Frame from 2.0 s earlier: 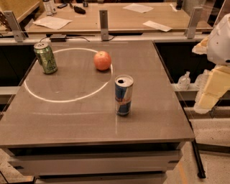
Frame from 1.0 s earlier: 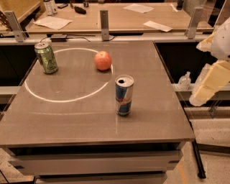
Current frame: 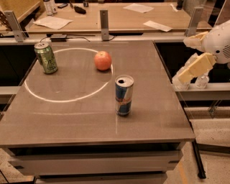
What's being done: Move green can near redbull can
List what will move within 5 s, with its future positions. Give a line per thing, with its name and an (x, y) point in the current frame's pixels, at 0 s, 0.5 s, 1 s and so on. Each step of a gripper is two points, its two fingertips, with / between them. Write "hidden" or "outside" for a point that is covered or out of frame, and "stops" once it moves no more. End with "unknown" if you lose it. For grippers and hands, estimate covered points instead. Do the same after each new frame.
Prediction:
robot gripper: (176, 82)/(185, 42) (162, 75)/(178, 39) (148, 67)/(172, 37) (144, 64)/(167, 35) (139, 62)/(162, 34) (119, 60)/(142, 29) (103, 60)/(127, 28) (89, 58)/(112, 27) (80, 58)/(101, 27) (72, 59)/(93, 29) (65, 59)/(86, 32)

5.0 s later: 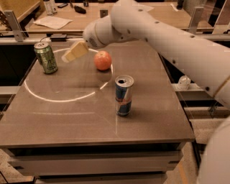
green soda can: (46, 58) (46, 58) (46, 58) (46, 58) (46, 58) (46, 58) (46, 58) (48, 57) (53, 52) (59, 47) (69, 42)
robot gripper: (65, 59)/(86, 32) (59, 59)/(78, 33) (52, 59)/(71, 34) (48, 60)/(66, 36) (43, 61)/(58, 37) (40, 61)/(54, 38) (36, 61)/(50, 39) (37, 58)/(50, 39) (44, 52)/(56, 36) (51, 46)/(62, 33) (63, 40)/(73, 28)

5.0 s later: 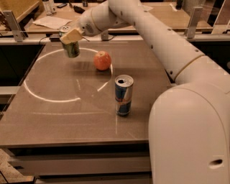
green soda can: (69, 42) (81, 41) (92, 41) (101, 39) (111, 39) (113, 41) (117, 46) (118, 52) (114, 58) (111, 63) (112, 66)
red apple: (102, 61) (103, 61) (106, 61) (108, 60) (104, 61) (103, 61) (102, 60) (102, 61) stops
robot gripper: (63, 40)/(73, 28) (74, 38)/(84, 26) (85, 38)/(95, 26) (94, 36)/(104, 24) (104, 36)/(114, 23) (107, 37)/(117, 25) (111, 42)/(121, 30) (111, 48)/(121, 36) (107, 55)/(116, 43) (105, 60)/(114, 48) (105, 63)/(114, 51)

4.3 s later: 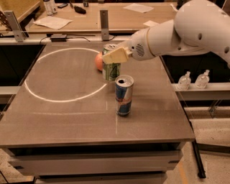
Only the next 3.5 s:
green soda can: (111, 62) (112, 65) (112, 68) (111, 72) (109, 75) (106, 77) (104, 78) (102, 78)
robot gripper: (105, 59)/(114, 47) (105, 62)/(114, 50) (106, 66)/(114, 53) (106, 70)/(114, 56) (103, 74)/(112, 59) (101, 76)/(109, 60) (98, 77)/(106, 60) (97, 77)/(105, 60)

